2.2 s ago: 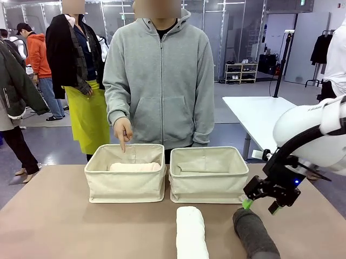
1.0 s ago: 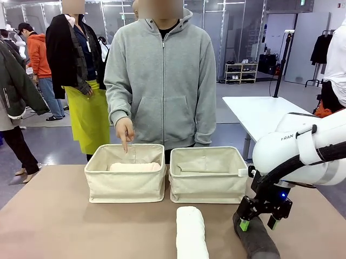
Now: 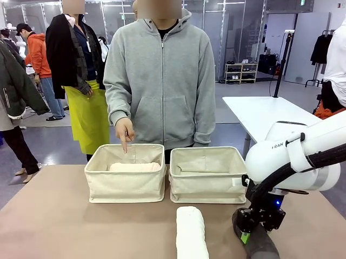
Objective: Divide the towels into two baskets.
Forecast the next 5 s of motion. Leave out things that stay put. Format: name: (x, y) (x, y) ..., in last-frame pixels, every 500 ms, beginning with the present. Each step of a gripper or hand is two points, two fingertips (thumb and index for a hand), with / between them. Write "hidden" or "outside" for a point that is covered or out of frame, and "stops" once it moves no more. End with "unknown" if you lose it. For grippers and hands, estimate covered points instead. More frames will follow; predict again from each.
dark gray rolled towel: (255, 237) (265, 234) (268, 223) (268, 207) (258, 198) (231, 184) (177, 160) (149, 153) (139, 157) (129, 160) (126, 165)
robot's right gripper: (259, 242)/(247, 243) (262, 240)/(251, 241) (268, 206)/(262, 214) (257, 202)/(260, 212) (258, 201)/(259, 210) (221, 175)/(223, 184) (170, 153)/(171, 160) (143, 149)/(143, 157) (132, 148)/(132, 156) (129, 152)/(129, 163) (128, 151)/(129, 166)

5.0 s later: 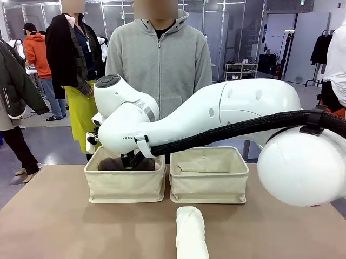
passerby's hand with wristband: outside outside outside outside outside outside outside (1, 147)/(9, 151) (13, 154)/(21, 157) (17, 169)/(23, 173) outside
robot's right gripper: (128, 151)/(129, 166) (129, 147)/(130, 165) (129, 148)/(130, 166) (129, 148)/(130, 166) (129, 146)/(130, 164) (146, 140)/(145, 158) (174, 148)/(168, 161) (211, 161)/(204, 164) (270, 181)/(268, 177) (337, 196)/(341, 184) outside

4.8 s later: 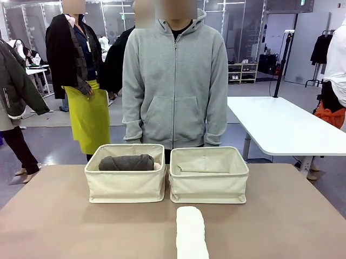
hand (person in gray hoodie) on the left: outside outside (169, 135)/(169, 144) (181, 134)/(183, 147) (180, 134)/(182, 147) (175, 131)/(177, 144) (173, 133)/(176, 145) (173, 134)/(176, 147) (175, 135)/(178, 148) stops
robot's right gripper: outside outside outside outside outside (299, 204)/(282, 188) (238, 225)/(213, 216) (223, 245)/(195, 238) (220, 249)/(192, 244) (210, 231)/(184, 228) (202, 233)/(176, 231)

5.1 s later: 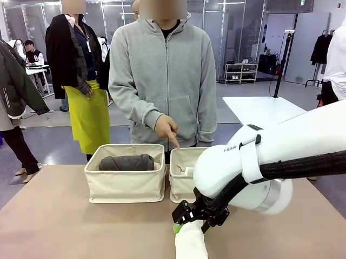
white rolled towel: (191, 237) (193, 236) (193, 236) (192, 236) (204, 227) (219, 224) (233, 224) (223, 193) (213, 162) (210, 161) (207, 160)
robot's right gripper: (202, 234)/(175, 232) (207, 239)/(180, 242) (203, 243)/(182, 245) (196, 243)/(186, 244) (200, 231)/(190, 234) (221, 219)/(219, 230) (226, 223)/(227, 234) (220, 182)/(222, 191) (209, 161)/(213, 167) (207, 158)/(211, 163) (202, 153)/(210, 163)

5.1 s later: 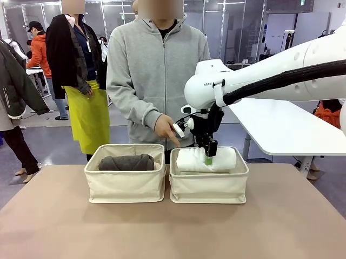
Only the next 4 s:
white rolled towel: (207, 160) (205, 178) stops
hand (person in gray hoodie) on the left: (175, 134)/(180, 146) (156, 138)/(151, 144) outside outside outside outside outside outside outside
robot's right gripper: (202, 153)/(209, 163) (202, 151)/(210, 161) (202, 150)/(209, 161) (201, 150)/(209, 161) (201, 150)/(209, 161) (233, 143)/(239, 152) (295, 154)/(303, 154) outside outside

